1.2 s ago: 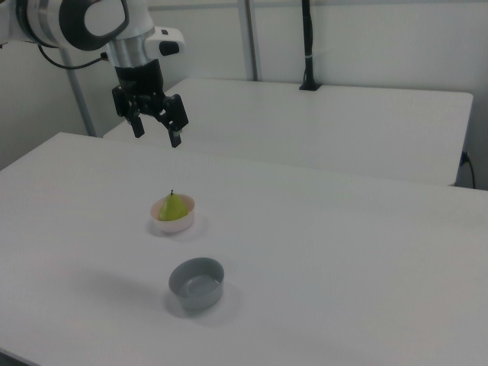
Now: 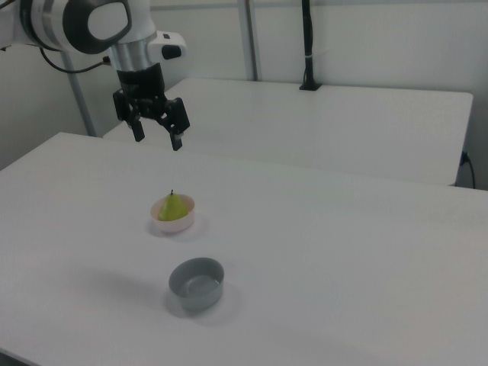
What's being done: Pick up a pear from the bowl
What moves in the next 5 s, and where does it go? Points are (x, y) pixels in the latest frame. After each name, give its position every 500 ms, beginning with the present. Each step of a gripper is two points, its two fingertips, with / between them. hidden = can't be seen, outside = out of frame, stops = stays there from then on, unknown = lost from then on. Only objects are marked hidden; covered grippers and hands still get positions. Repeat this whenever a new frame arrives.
green pear: (173, 210) (173, 210) (173, 210) (173, 210) (173, 210) (173, 210) (172, 210) (172, 209) (173, 204) (174, 199) (181, 183)
gripper: (178, 147)/(143, 140) (195, 155)/(158, 152) (180, 167)/(151, 160) (182, 187)/(155, 181) (184, 201)/(157, 196) (186, 208)/(163, 204) (184, 208)/(167, 205) (184, 208)/(167, 205) (185, 207)/(167, 204) (186, 194)/(169, 191) (192, 178)/(175, 176)

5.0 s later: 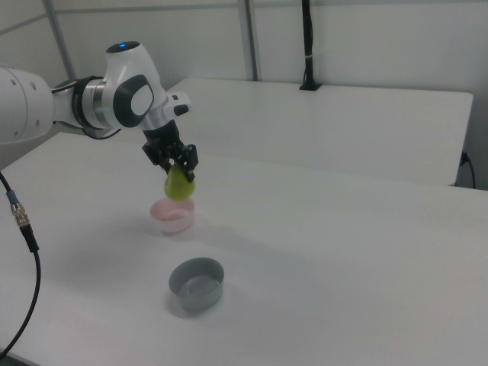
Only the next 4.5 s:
green pear: (179, 183) (212, 186) (243, 203) (273, 226) (296, 246) (297, 252) stops
gripper: (192, 179)/(174, 177) (218, 177)/(199, 176) (270, 196)/(247, 194) (302, 235)/(278, 232) (313, 242)/(290, 239) (314, 249)/(291, 245) (322, 242)/(285, 236) (301, 202)/(263, 198) (206, 151)/(168, 148) (178, 141)/(142, 137)

